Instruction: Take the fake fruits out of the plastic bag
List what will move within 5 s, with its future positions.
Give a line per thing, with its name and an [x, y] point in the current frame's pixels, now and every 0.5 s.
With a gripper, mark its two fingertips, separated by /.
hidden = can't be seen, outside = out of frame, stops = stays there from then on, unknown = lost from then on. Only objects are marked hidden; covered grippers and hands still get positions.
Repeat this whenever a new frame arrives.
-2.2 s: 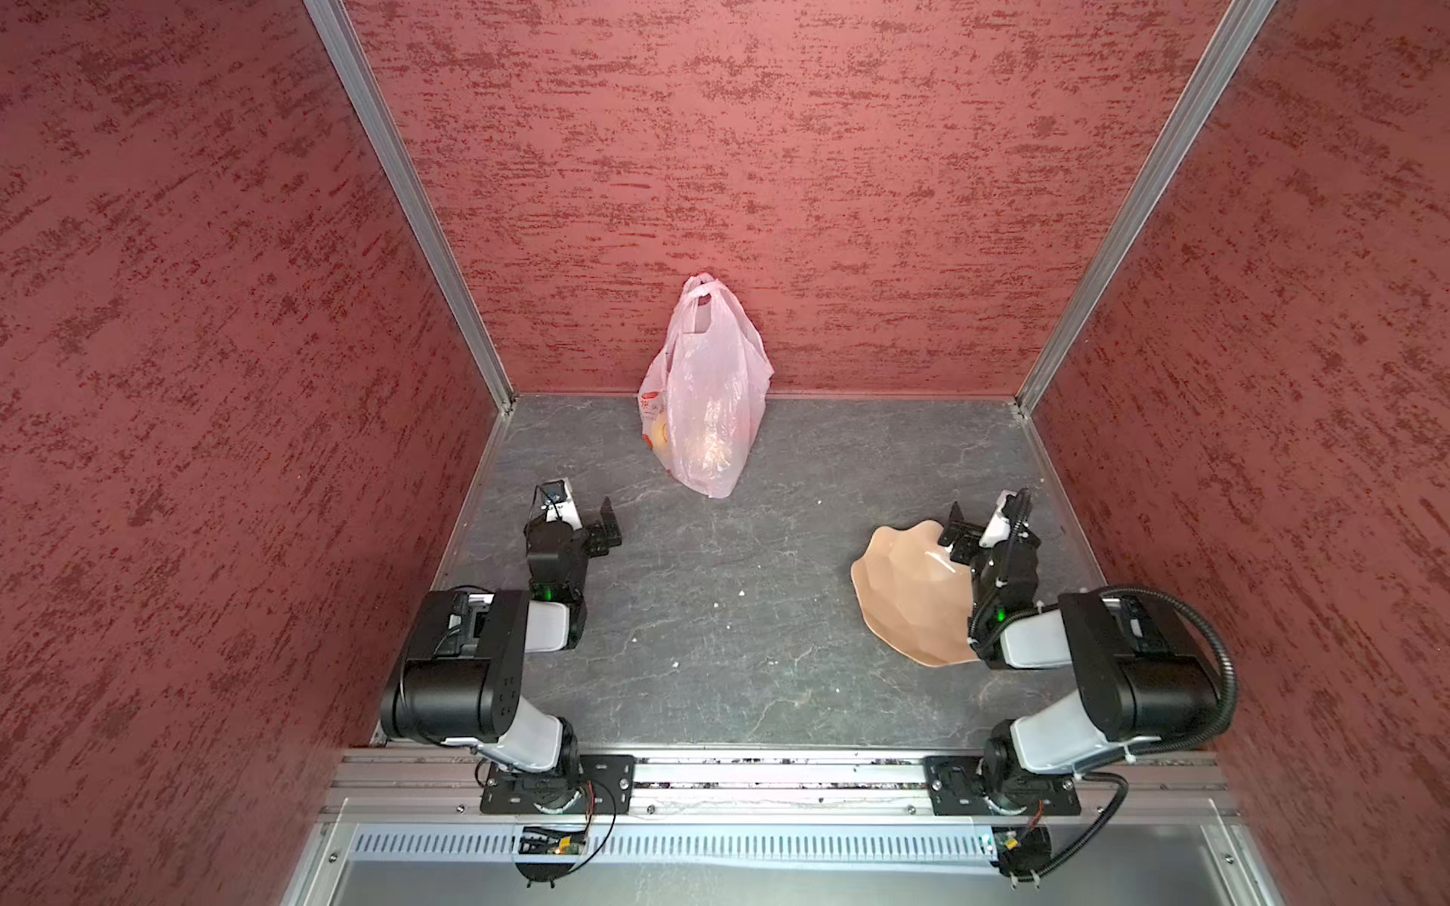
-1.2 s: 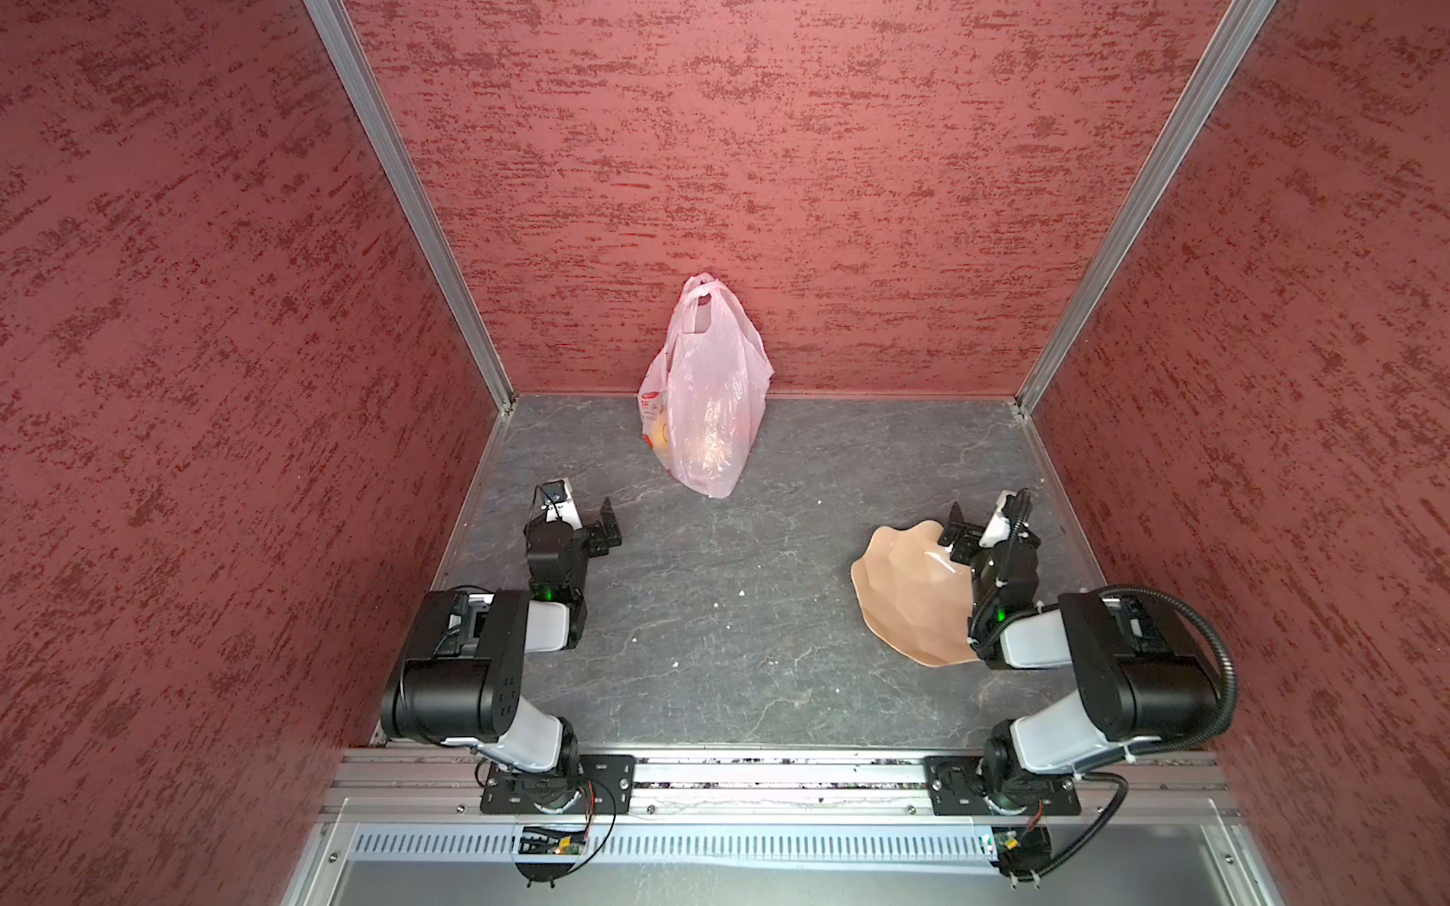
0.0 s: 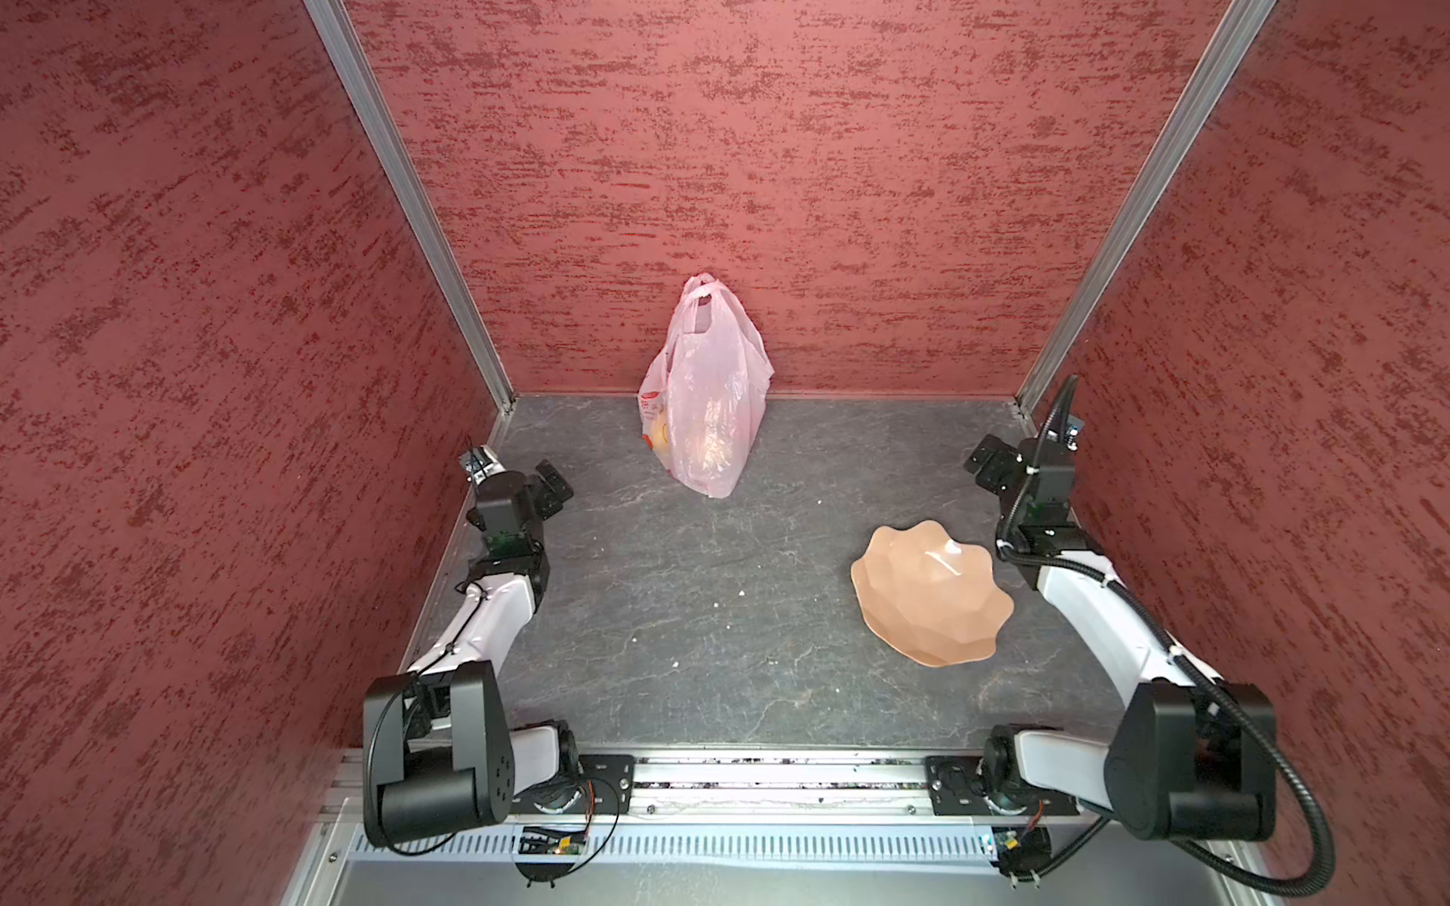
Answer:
pink plastic bag: [705, 390] [705, 390] [705, 390] [705, 390] [705, 390] [707, 391] [695, 406] [671, 440] [673, 480] [680, 494] [674, 493]
peach scalloped bowl: [931, 593] [931, 593] [907, 587] [882, 580] [856, 573] stops
robot's left gripper: [497, 493]/[547, 463] [557, 491]/[610, 468] [560, 501]/[614, 480] [569, 501]/[623, 480] [598, 450]/[650, 433] [661, 397]/[694, 391] [667, 445]/[667, 445] [645, 520]/[646, 519] [708, 537]/[731, 533] [648, 448]/[705, 446] [623, 430]/[677, 433]
robot's right gripper: [987, 439]/[1041, 466] [967, 547]/[1020, 577] [950, 572]/[997, 600] [916, 571]/[940, 583] [883, 563]/[922, 579] [917, 533]/[962, 550] [905, 512]/[941, 522] [811, 477]/[845, 477] [758, 477]/[795, 473] stops

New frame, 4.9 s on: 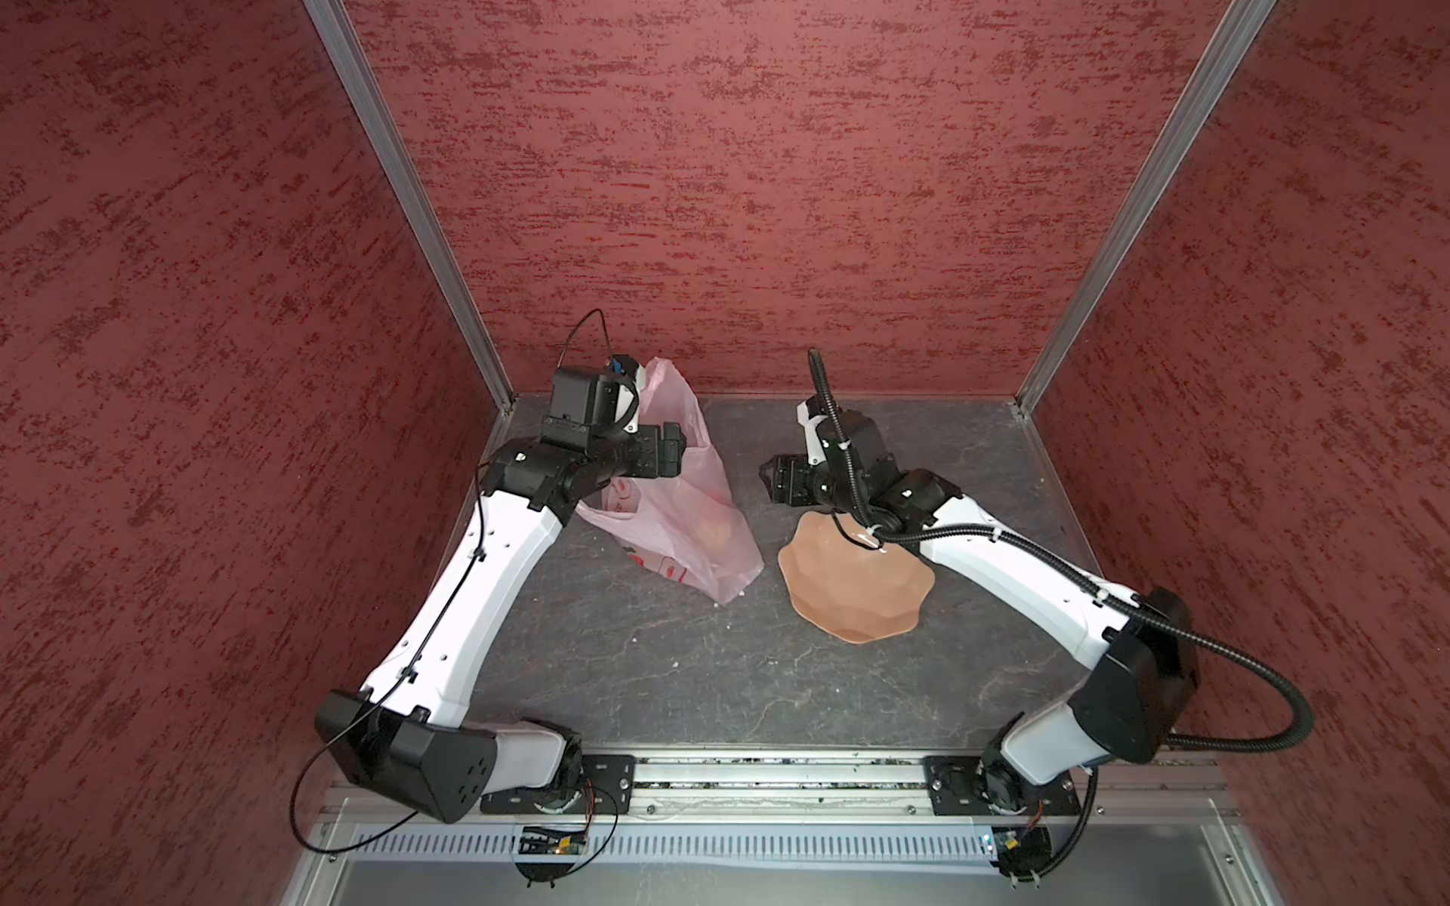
pink plastic bag: [675, 494] [671, 489] [655, 487] [660, 473] [668, 458] [669, 446] [653, 484] [657, 492] stops
robot's left gripper: [624, 438]/[681, 441] [615, 397]/[663, 402] [594, 411]/[612, 409] [589, 414]/[602, 411] [581, 397]/[582, 396] [564, 367]/[564, 366] [572, 451]/[573, 450] [599, 510]/[600, 509] [614, 531]/[615, 530] [606, 533]/[607, 533] [594, 546]/[601, 540]
robot's right gripper: [759, 472]/[799, 468] [718, 510]/[761, 496] [651, 533]/[698, 499] [641, 526]/[670, 506] [684, 463]/[684, 462] [702, 377]/[702, 377] [719, 484]/[720, 484] [734, 490]/[754, 485] [691, 438]/[709, 429] [617, 495]/[627, 492] [658, 526]/[669, 523]

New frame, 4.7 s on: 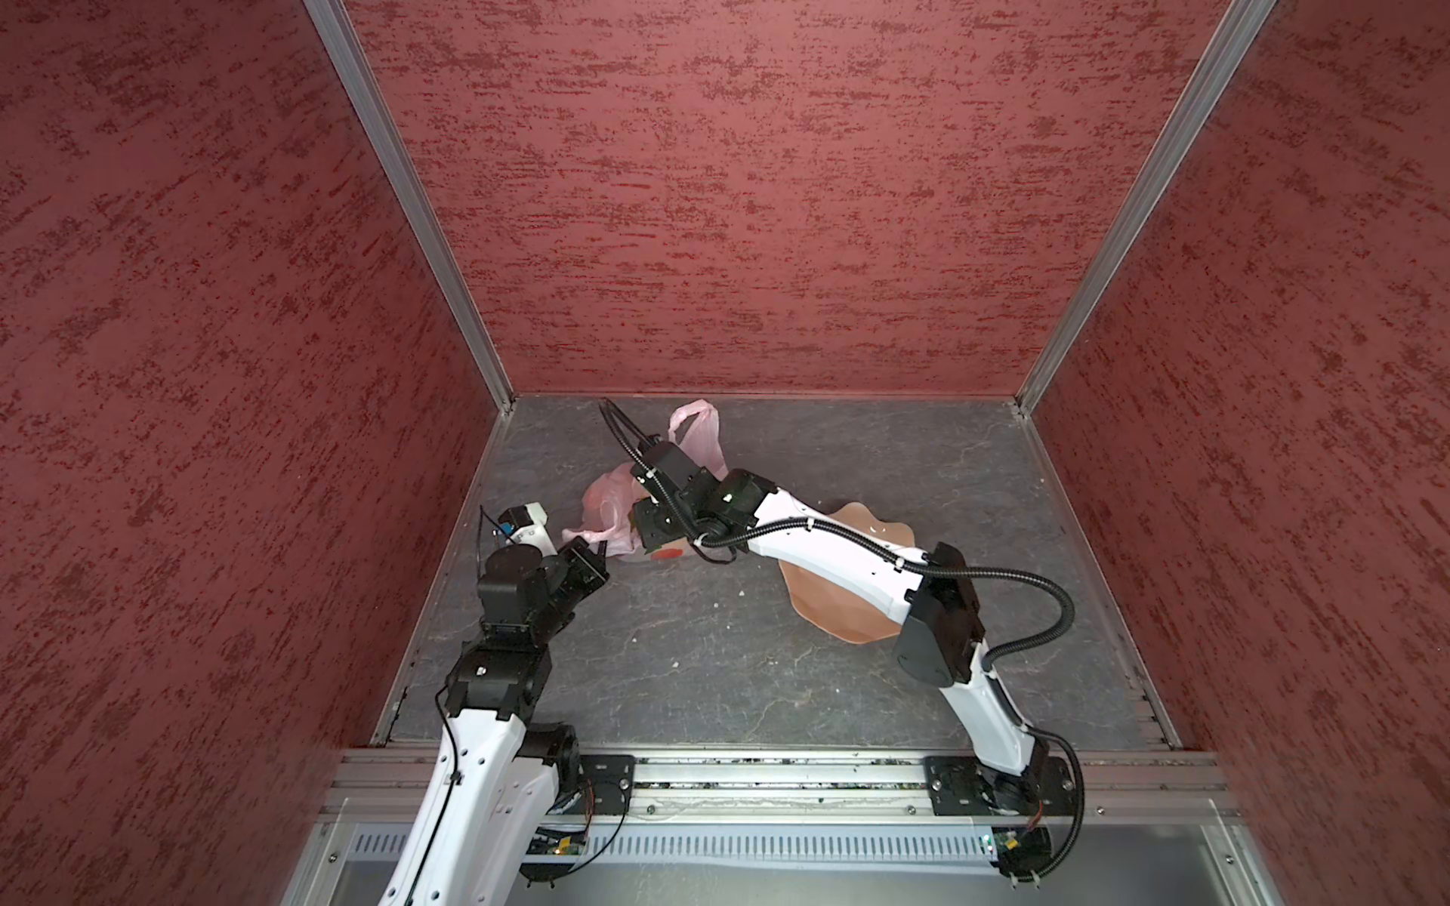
robot's left gripper: [602, 536]/[603, 535] [594, 552]/[616, 535] [609, 543]/[649, 531] [599, 525]/[651, 514] [594, 491]/[652, 481] [577, 488]/[627, 462] [576, 514]/[619, 481] [565, 558]/[581, 539] [562, 573]/[571, 561] [564, 577]/[586, 546] [576, 570]/[605, 531]
robot's right gripper: [642, 517]/[652, 513] [657, 527]/[668, 523] [652, 502]/[662, 499] [639, 490]/[649, 488] [639, 484]/[648, 482] [658, 523]/[666, 521] [679, 566]/[688, 564] [682, 581]/[690, 579] [646, 520]/[658, 518] [648, 541]/[659, 538] [631, 533]/[644, 530]

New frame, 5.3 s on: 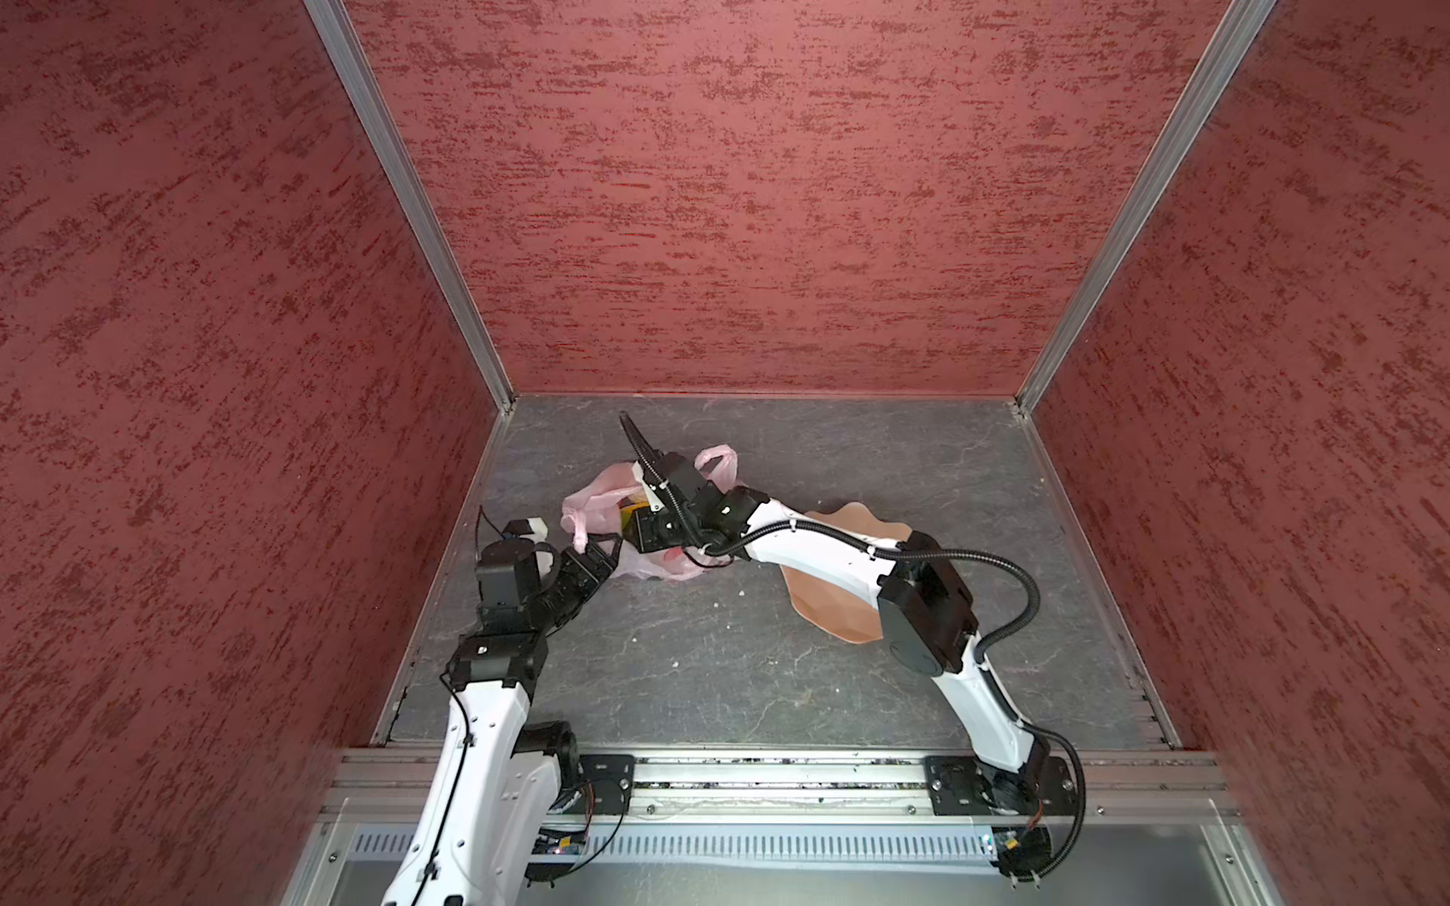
robot's left gripper: [592, 570]/[619, 538] [608, 573]/[612, 567] [606, 600]/[609, 596] [609, 617]/[611, 613] [609, 600]/[611, 596] [604, 591]/[606, 588] [596, 588]/[598, 584] [602, 605]/[604, 603] [605, 620]/[606, 617] [606, 584]/[608, 581] [617, 607]/[618, 604]
robot's right gripper: [623, 533]/[637, 530] [620, 518]/[634, 515] [652, 461]/[666, 459] [660, 449]/[675, 447] [648, 520]/[666, 514] [705, 552]/[725, 544] [697, 521]/[724, 513] [706, 478]/[726, 474] [712, 438]/[732, 433] [682, 548]/[701, 538] [706, 585]/[729, 575]

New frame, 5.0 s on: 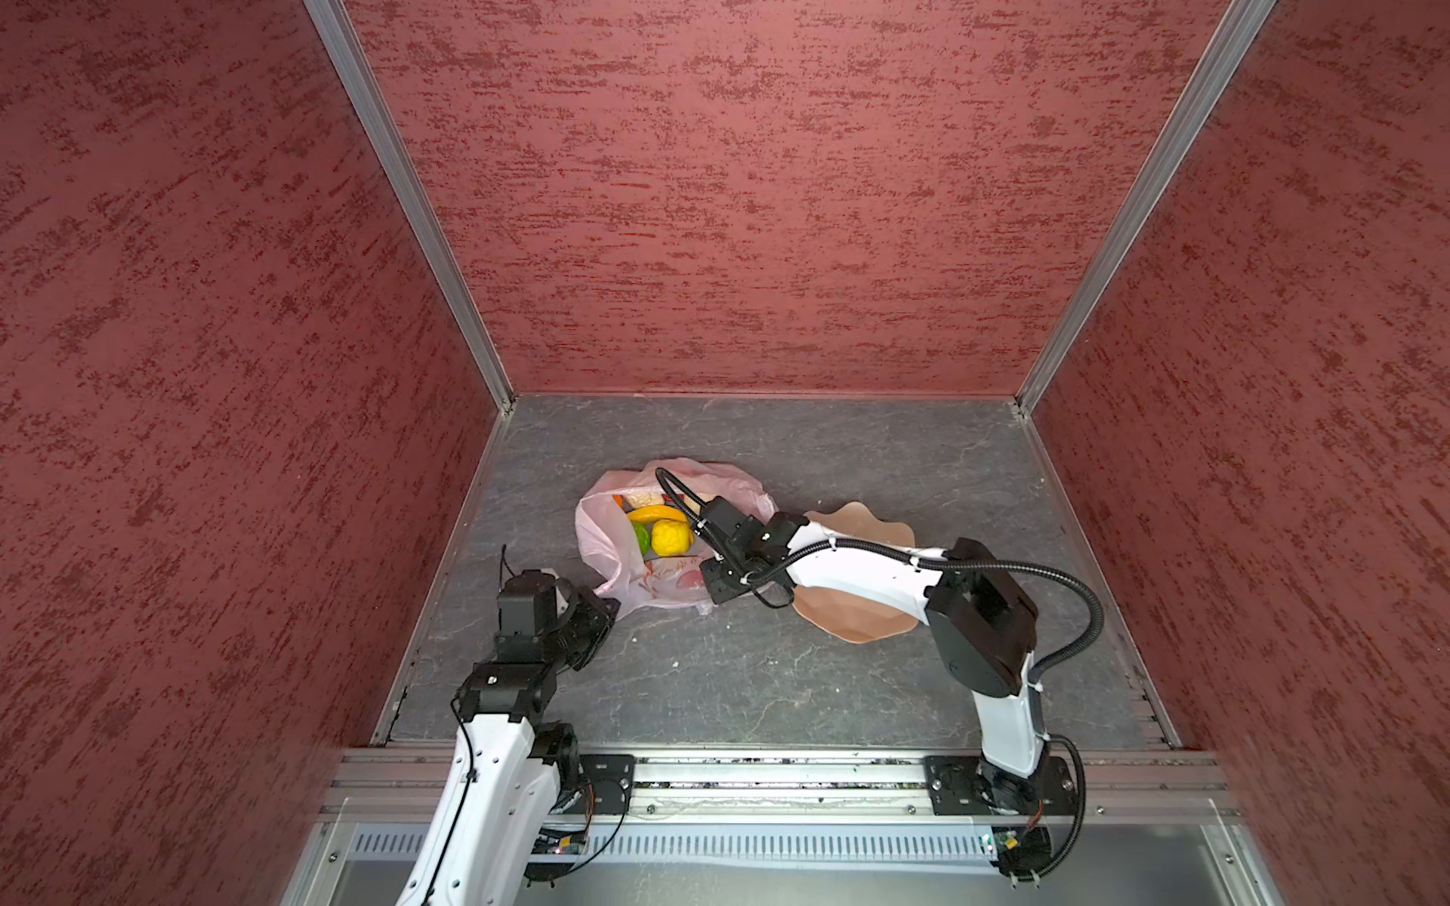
yellow lemon: [671, 539] [668, 539] [666, 537] [668, 537] [668, 538] [707, 494] [770, 419] hidden hidden hidden [850, 581]
robot's right gripper: [708, 587]/[730, 577] [656, 536]/[692, 525] [653, 532]/[694, 524] [659, 539]/[690, 533] [667, 548]/[694, 541] [659, 530]/[688, 519] [754, 428]/[787, 423] [844, 525]/[874, 526] [840, 568]/[869, 572] [833, 573]/[863, 578] [833, 541]/[876, 546]

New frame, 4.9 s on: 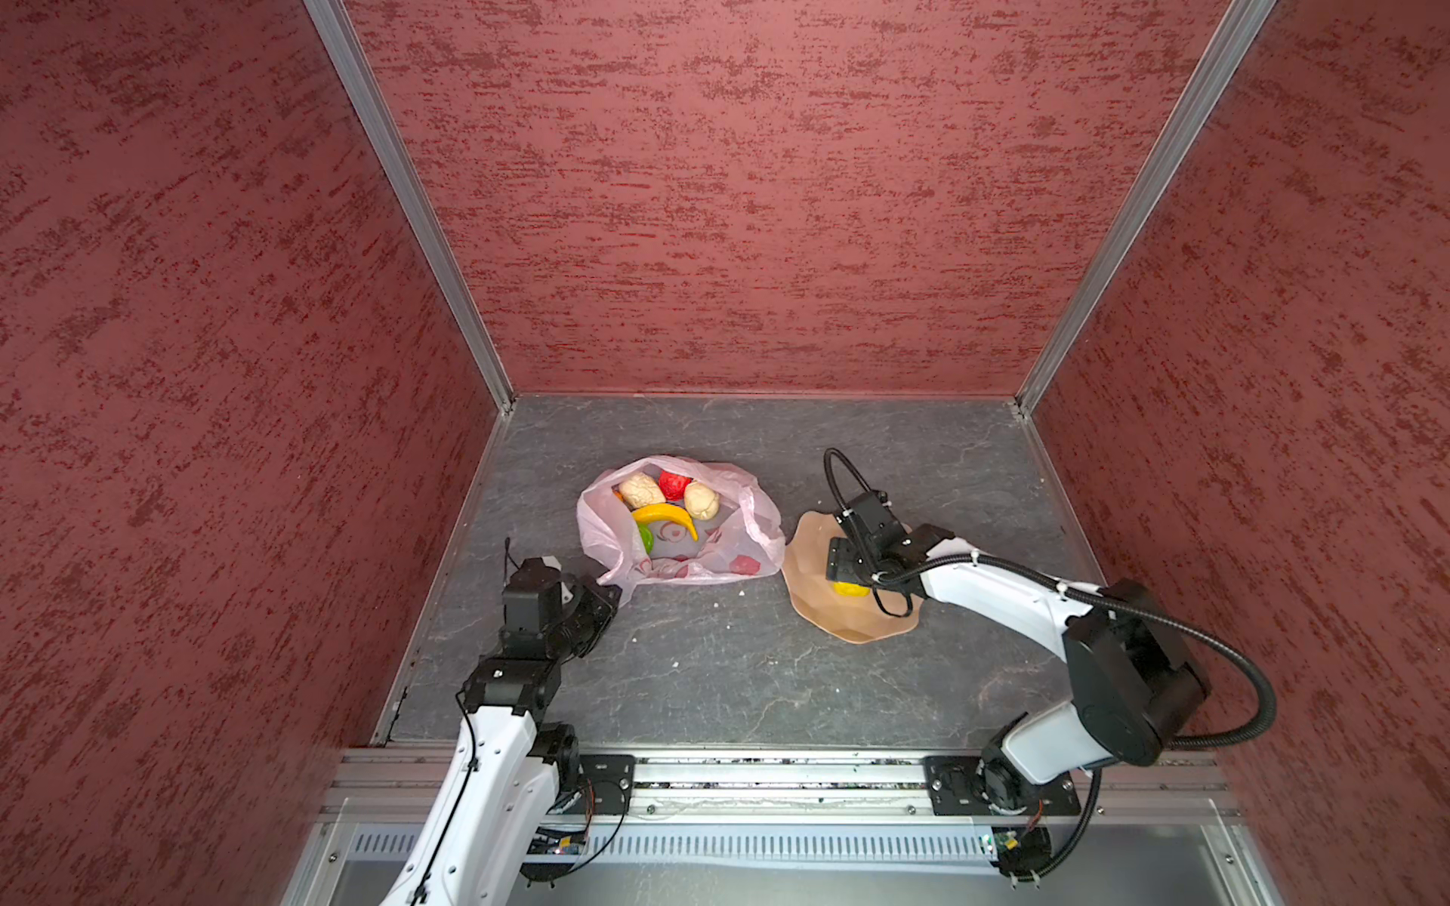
robot's right gripper: [832, 563]/[874, 569] [770, 437]/[807, 430] [639, 497]/[666, 479] [657, 515]/[684, 500] [672, 504]/[705, 492] [676, 498]/[713, 487] [684, 499]/[721, 491] [688, 497]/[717, 491] [681, 513]/[708, 504] [666, 528]/[693, 515] [674, 503]/[703, 488]

